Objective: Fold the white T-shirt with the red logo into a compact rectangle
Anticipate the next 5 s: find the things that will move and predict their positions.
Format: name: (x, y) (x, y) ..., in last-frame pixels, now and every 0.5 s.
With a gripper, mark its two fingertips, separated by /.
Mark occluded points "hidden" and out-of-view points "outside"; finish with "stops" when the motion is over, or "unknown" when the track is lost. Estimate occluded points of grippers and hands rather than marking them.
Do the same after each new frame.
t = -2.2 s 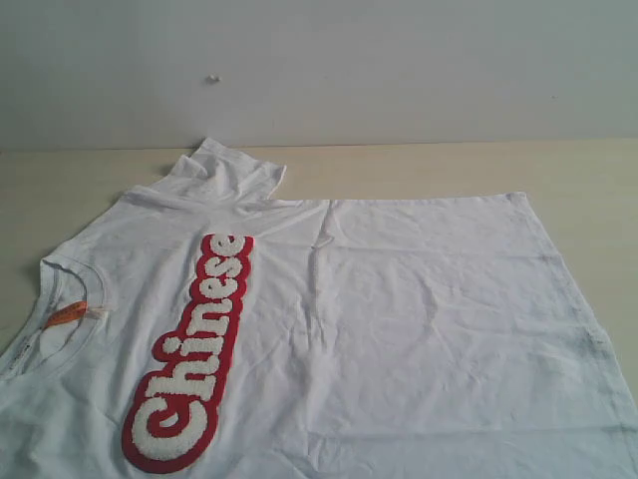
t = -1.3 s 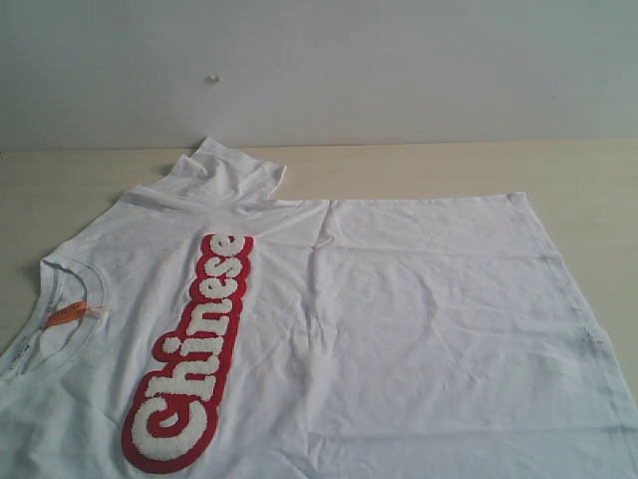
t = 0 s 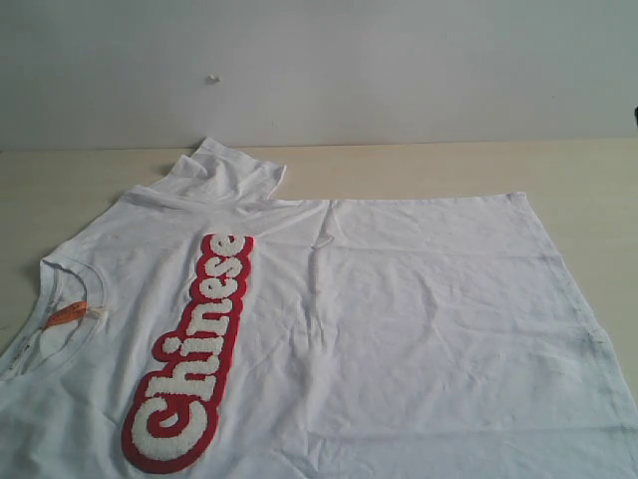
robot's left gripper: outside outside (7, 224)/outside (40, 248)/outside (56, 293)/(4, 371) (56, 297)/(4, 372) (54, 296)/(6, 372) (54, 304)/(7, 379) stops
robot's right gripper: outside (559, 250)/(559, 250) (560, 250)/(560, 250) (559, 244)/(559, 244) (562, 240)/(562, 240) (560, 242)/(560, 242) (573, 280)/(574, 280) (574, 281)/(574, 281) (609, 269)/(611, 260) (602, 248)/(603, 237) (597, 241)/(598, 230)

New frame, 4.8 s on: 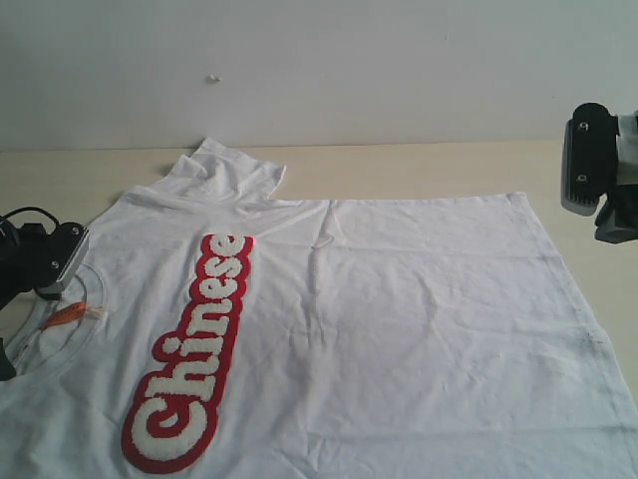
robot's right gripper: (600, 241)/(601, 230) (597, 241)/(598, 230) (591, 223)/(592, 212) (601, 248)/(601, 224) (605, 258)/(604, 231) (617, 315)/(597, 218) (611, 298)/(594, 201) (604, 314)/(587, 219) (601, 328)/(569, 248) (600, 348)/(569, 275) (598, 351)/(566, 278)

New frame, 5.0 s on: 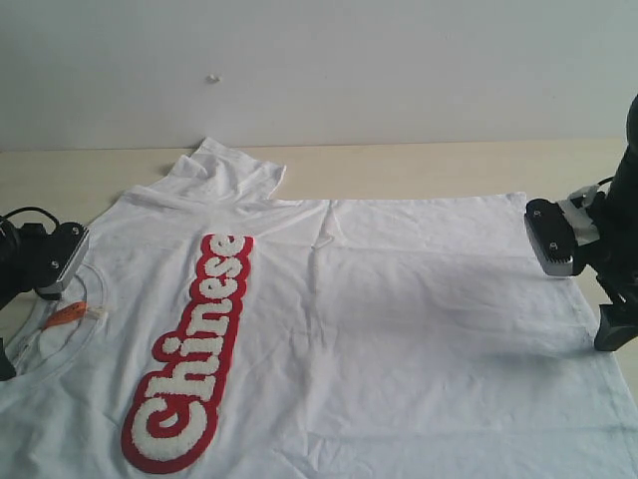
robot's left gripper: (54, 305)/(6, 379) (54, 305)/(6, 379) (52, 307)/(1, 382) (53, 306)/(4, 381) (53, 306)/(4, 381) (53, 306)/(4, 381) (52, 308)/(7, 380) (39, 326)/(36, 331) (40, 325)/(37, 330) (42, 325)/(40, 330) (53, 317)/(51, 322)

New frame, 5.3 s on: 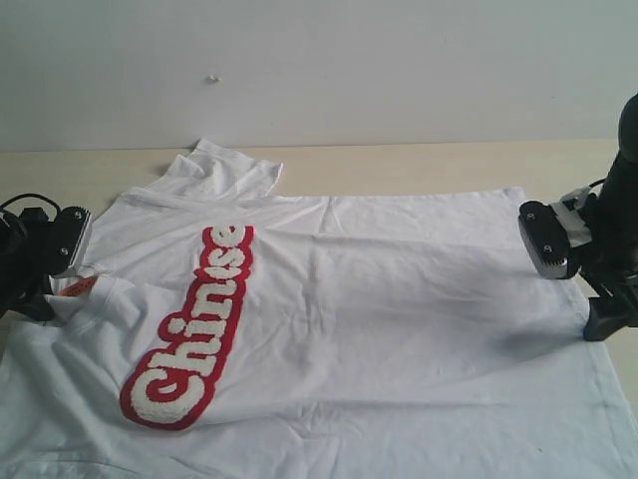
white T-shirt with red logo: (313, 330) (312, 328) (312, 325) (281, 205) (270, 128) (286, 145) (299, 180) (282, 214) (267, 242) (267, 246) (267, 249)
robot's left gripper: (53, 317)/(52, 321) (54, 316)/(52, 320) (59, 314)/(58, 319) outside outside outside outside outside (42, 114)/(57, 158) (60, 116)/(77, 131) (128, 153)/(128, 153)
robot's right gripper: (589, 342)/(561, 283) (576, 303)/(575, 300) (576, 297)/(575, 294) (607, 132)/(607, 129) outside outside outside (575, 185)/(576, 184) (529, 141)/(544, 125) (529, 112)/(530, 112) (394, 130)/(394, 130)

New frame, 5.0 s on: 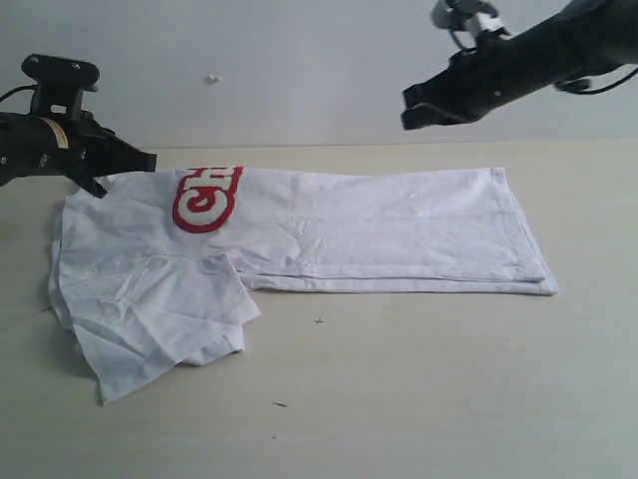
white T-shirt with red logo: (267, 249) (267, 249) (270, 248) (269, 247) (267, 246) (265, 245) (257, 249) (248, 255) (259, 259) stops
robot's left gripper: (125, 152)/(126, 152) (201, 193)/(202, 193) (143, 208)/(144, 208) (207, 174)/(208, 174) (203, 196)/(204, 197) (177, 200)/(178, 200) (151, 250)/(152, 251) (134, 177)/(134, 177) (121, 214)/(137, 224) (160, 307)/(166, 339) (136, 351)/(152, 382)
robot's right gripper: (406, 124)/(406, 124) (310, 175)/(310, 175) (365, 197)/(365, 197) (307, 165)/(308, 165) (326, 191)/(326, 191) (403, 181)/(403, 181) (417, 207)/(417, 207) (433, 225)/(433, 225) (440, 157)/(455, 156) (468, 123)/(487, 121) (474, 149)/(492, 146)

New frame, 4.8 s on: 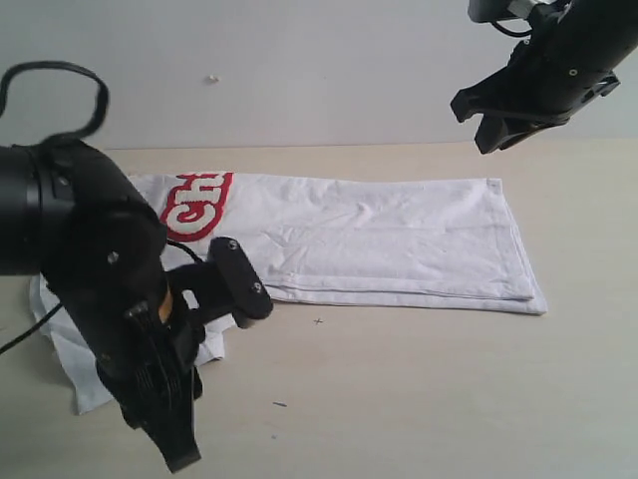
white T-shirt with red logo: (259, 259) (260, 259) (260, 259) (271, 251) (284, 241) stops
robot's left gripper: (166, 380)/(178, 417) (140, 334)/(167, 382) (136, 347)/(144, 367) (125, 264)/(125, 269) (188, 162)/(187, 191) (181, 198)/(182, 202) (172, 244)/(173, 245) (170, 254)/(170, 254) (189, 206)/(190, 206) (200, 205)/(201, 205) (240, 254)/(241, 254)
robot's right gripper: (475, 147)/(493, 144) (472, 140)/(491, 137) (472, 140)/(490, 137) (472, 140)/(490, 137) (471, 138)/(490, 135) stops

